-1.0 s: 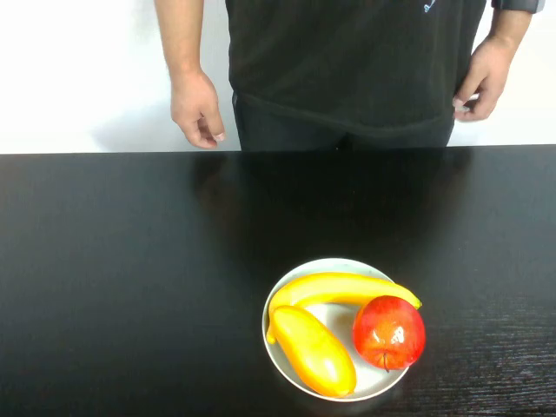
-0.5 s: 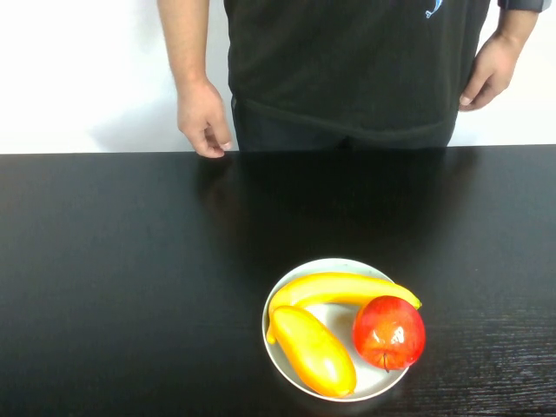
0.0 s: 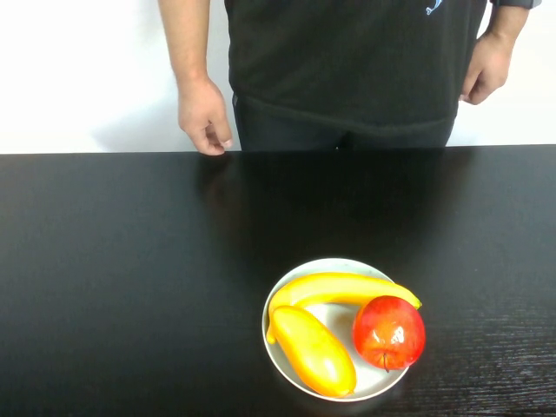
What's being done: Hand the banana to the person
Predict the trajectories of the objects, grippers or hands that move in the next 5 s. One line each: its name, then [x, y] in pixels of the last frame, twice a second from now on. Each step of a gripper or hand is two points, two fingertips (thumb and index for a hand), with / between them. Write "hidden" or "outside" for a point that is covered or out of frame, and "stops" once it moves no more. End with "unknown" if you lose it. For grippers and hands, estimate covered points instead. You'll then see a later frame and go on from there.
yellow banana: [337, 293] [337, 293] [337, 293] [337, 293] [337, 293] [337, 293] [337, 293] [334, 297] [337, 301] [365, 223] [352, 198]
hand on the left: [228, 145]/[222, 152] [230, 139]/[224, 146] [229, 139]/[224, 146] [226, 139]/[220, 146] [227, 140]/[221, 147] [228, 137]/[223, 145] [228, 136]/[222, 142] [230, 136]/[224, 144] [227, 136]/[221, 143] [230, 138]/[224, 145] [227, 157]/[257, 183]
hand on the right: [463, 97]/[470, 102] [464, 94]/[463, 102] [466, 95]/[463, 107] [463, 97]/[459, 108] [463, 98]/[459, 108] [464, 94]/[460, 105] [462, 91]/[459, 102] [462, 90]/[459, 102] [461, 90]/[459, 102] outside outside
robot's right gripper: outside outside outside outside [478, 308]/[479, 306] [341, 320]/[348, 284] [338, 317]/[338, 283] [336, 316]/[335, 283] [334, 311]/[334, 291] [362, 236]/[367, 211] [413, 206]/[421, 179]

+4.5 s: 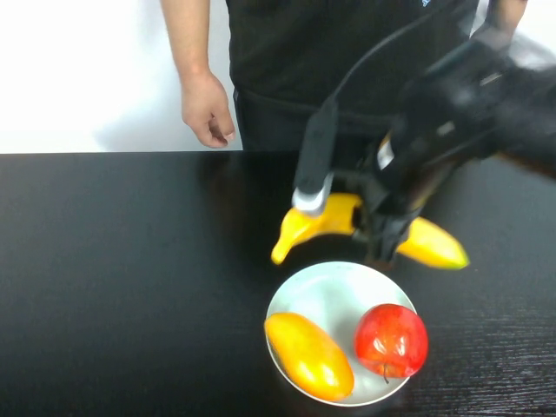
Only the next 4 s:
yellow banana: [365, 223] [352, 198] [340, 172] [330, 157] [324, 157] [318, 158] [316, 157] [315, 162] [314, 163]
hand on the left: [230, 138]/[224, 145] [227, 157]/[257, 183] [224, 176]/[289, 221] [226, 184]/[303, 230] [234, 176]/[289, 196] [242, 168]/[275, 162] [238, 169]/[272, 159] [236, 174]/[270, 163] [235, 176]/[270, 166]
robot's right gripper: [362, 236]/[367, 211] [413, 206]/[421, 179] [354, 163]/[360, 135] [321, 135]/[324, 123] [323, 126]/[335, 85] [378, 132]/[380, 130] [430, 124]/[430, 124] outside outside

